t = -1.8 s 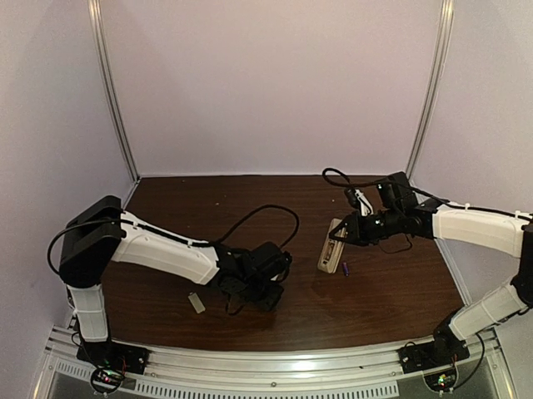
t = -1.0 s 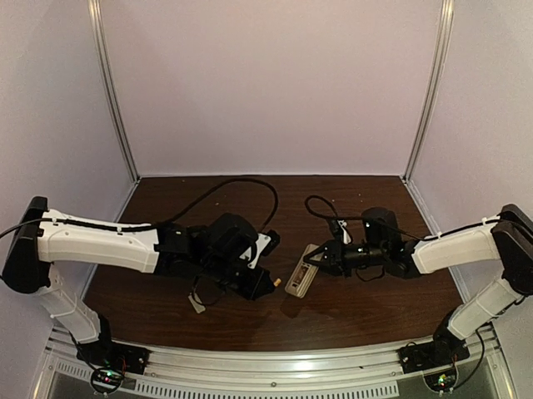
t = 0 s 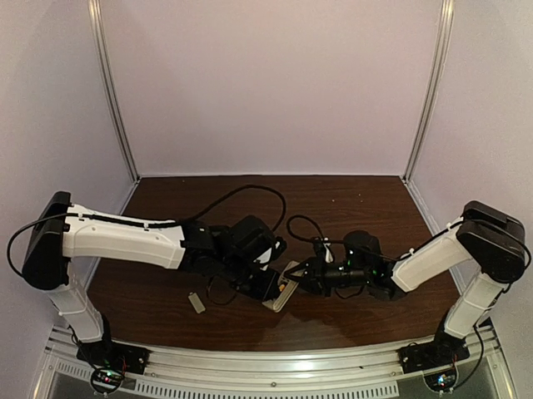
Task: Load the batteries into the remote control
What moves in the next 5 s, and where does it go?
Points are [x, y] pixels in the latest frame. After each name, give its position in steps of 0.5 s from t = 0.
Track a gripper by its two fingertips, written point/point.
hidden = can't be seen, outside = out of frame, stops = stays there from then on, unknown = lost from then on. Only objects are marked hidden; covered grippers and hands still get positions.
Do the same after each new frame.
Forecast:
beige remote control: [283, 287] [283, 288] [283, 290] [281, 291] [280, 290] [279, 290] [278, 291] [277, 292] [275, 294] [273, 297] [273, 299]
orange battery: [279, 290] [277, 292] [277, 293] [276, 293] [274, 293] [273, 294] [272, 295] [271, 296] [270, 298] [269, 300] [269, 303]
robot's left gripper: [276, 294]/[278, 295] [273, 295]/[275, 295] [273, 295]/[277, 296] [267, 293]/[277, 295] [261, 279]/[279, 285] [261, 279]/[279, 287] [262, 286]/[276, 292] [259, 280]/[278, 288] [248, 277]/[261, 294] [259, 291]/[265, 309] [263, 295]/[269, 311]
robot's right gripper: [285, 275]/[288, 279] [286, 276]/[288, 281] [284, 279]/[287, 284] [284, 278]/[287, 283] [283, 280]/[286, 284] [281, 278]/[284, 283] [280, 279]/[283, 284] [279, 280]/[282, 284] [278, 285]/[281, 289] [272, 284]/[274, 288] [271, 286]/[274, 290]

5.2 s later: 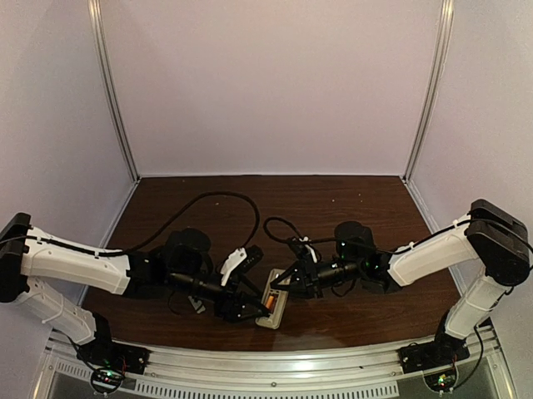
beige remote control: [273, 299] [273, 299] [272, 300] [273, 299] [277, 302] [279, 298] [276, 290] [276, 287] [278, 284] [279, 280] [281, 277]
orange battery: [269, 303] [269, 303] [269, 303] [270, 302] [273, 305] [275, 302] [273, 293] [273, 291] [275, 287] [276, 283] [278, 281]
robot's left gripper: [262, 296]/[268, 312] [260, 300]/[266, 315] [262, 303]/[267, 315] [263, 307]/[267, 314] [266, 312]/[270, 317] [269, 312]/[273, 314] [269, 297]/[275, 302] [267, 292]/[276, 298] [266, 289]/[278, 295] [273, 287]/[279, 289] [275, 286]/[279, 286]
robot's right gripper: [271, 286]/[274, 290] [271, 286]/[273, 290] [270, 287]/[273, 291] [271, 287]/[273, 290] [273, 290]/[276, 293] [275, 288]/[278, 291] [273, 278]/[276, 280] [273, 276]/[276, 278] [274, 275]/[277, 276] [276, 269]/[280, 270] [279, 268]/[282, 268]

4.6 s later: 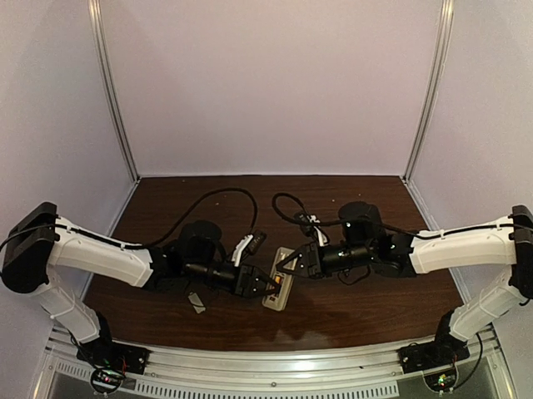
beige remote control: [280, 278] [281, 277] [285, 274] [309, 258] [360, 237] [385, 237] [387, 237] [387, 237] [385, 236] [373, 240] [363, 250]
orange battery: [277, 282] [278, 280] [281, 278] [304, 263] [355, 241] [380, 240] [383, 240] [383, 240] [380, 239] [369, 244] [359, 255]
purple battery: hidden hidden [346, 269] [346, 269] [346, 269] [346, 269] hidden hidden hidden [293, 295] [289, 299]
robot's left gripper: [274, 287]/[279, 288] [274, 285]/[280, 285] [267, 280]/[280, 283] [266, 260]/[281, 271] [309, 253]/[326, 265] [327, 262]/[345, 273] [337, 264]/[354, 275] [336, 264]/[346, 270] [323, 274]/[324, 275] [286, 297]/[288, 299] [280, 301]/[280, 303]
robot's right gripper: [277, 268]/[280, 269] [279, 267]/[283, 268] [281, 265]/[285, 266] [301, 254]/[305, 255] [367, 223]/[371, 226] [388, 226]/[391, 229] [390, 226]/[393, 229] [389, 225]/[392, 229] [388, 225]/[391, 228] [375, 229]/[377, 232] [363, 240]/[365, 242]

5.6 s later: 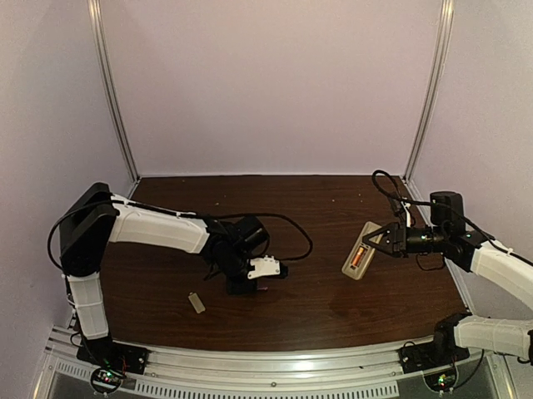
purple battery: [259, 288] [256, 288] [255, 288] hidden hidden hidden hidden [263, 230] hidden hidden [231, 254]
robot's left gripper: [252, 288]/[252, 291] [236, 259]/[241, 285] [235, 240]/[254, 267] [254, 295]/[270, 305] [252, 301]/[272, 307] [250, 287]/[270, 290] [248, 263]/[271, 269] [258, 213]/[271, 217] [267, 219]/[272, 222] [248, 229]/[258, 236] [226, 259]/[247, 263]

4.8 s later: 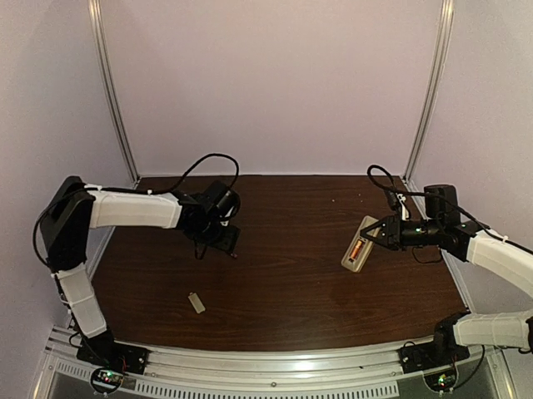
beige remote control: [361, 244] [360, 243] [360, 243] [360, 243] [356, 247] [334, 253] [313, 251] [306, 248] stops
orange battery: [356, 249] [356, 248] [356, 247] [356, 247] [352, 252] [329, 259] [314, 259] hidden hidden hidden hidden
purple battery: [231, 254] hidden hidden hidden hidden [276, 253] [294, 240] [300, 250] [299, 250] stops
robot's left gripper: [218, 239]/[236, 245] [213, 278]/[235, 277] [192, 285]/[210, 282] [219, 275]/[221, 275] [258, 287]/[260, 288] [278, 235]/[279, 236] [299, 242]/[300, 244] [302, 247]/[304, 249] [302, 242]/[304, 244] [300, 240]/[306, 246] [280, 228]/[299, 244]
robot's right gripper: [361, 233]/[364, 235] [360, 232]/[363, 234] [361, 231]/[364, 233] [361, 232]/[364, 234] [358, 236]/[360, 238] [338, 242]/[340, 244] [312, 242]/[314, 245] [305, 236]/[306, 240] [304, 233]/[305, 237] [304, 234]/[305, 238] [303, 238]/[305, 242]

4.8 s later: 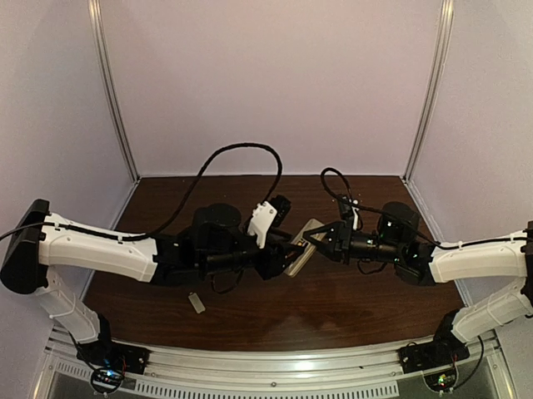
beige remote control: [305, 248] [296, 253] [289, 263] [282, 277] [280, 280] [279, 283] [283, 288] [286, 292] [288, 294] [288, 292] [285, 286]
orange battery: hidden [287, 260] [283, 269] [276, 286] [274, 288] [274, 291] [278, 296] [281, 300] [283, 303] [283, 301] [279, 294]
purple battery: [297, 249] [293, 257] [287, 269] [280, 285] [279, 288] [278, 291] [282, 296] [285, 300] [287, 303] [287, 302] [283, 295]
robot's left gripper: [291, 237]/[303, 249] [269, 232]/[286, 257] [271, 255]/[273, 295] [278, 268]/[278, 289] [279, 273]/[279, 282] [279, 275]/[279, 280] [281, 282]/[281, 285] [283, 289]/[283, 291] [285, 292]/[285, 294] [285, 294]/[285, 295] [282, 281]/[281, 286]
robot's right gripper: [304, 236]/[305, 240] [298, 236]/[300, 239] [285, 255]/[287, 258] [279, 266]/[281, 269] [276, 270]/[278, 272] [275, 271]/[278, 273] [278, 276]/[281, 278] [280, 281]/[283, 283] [281, 283]/[285, 285] [283, 285]/[287, 287] [281, 276]/[285, 279]

